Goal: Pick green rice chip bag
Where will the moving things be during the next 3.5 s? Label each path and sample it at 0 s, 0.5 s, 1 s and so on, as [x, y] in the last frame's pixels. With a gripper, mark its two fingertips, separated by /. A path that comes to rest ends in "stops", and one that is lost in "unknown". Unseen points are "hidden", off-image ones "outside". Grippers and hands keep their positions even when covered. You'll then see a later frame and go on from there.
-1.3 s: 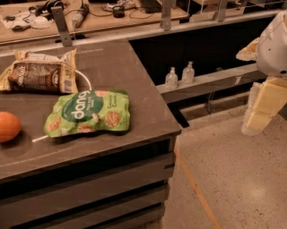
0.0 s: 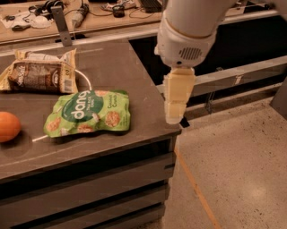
green rice chip bag: [89, 113] [89, 113] [89, 113] [89, 113] [89, 113] [89, 114] [87, 111] [83, 97]
robot gripper: [173, 122]/[161, 56] [137, 123]/[129, 61] [112, 125]/[107, 68] [104, 128]/[101, 77] [103, 131]/[100, 85] [103, 132]/[102, 95] [102, 127]/[101, 98] [100, 114]/[101, 85]

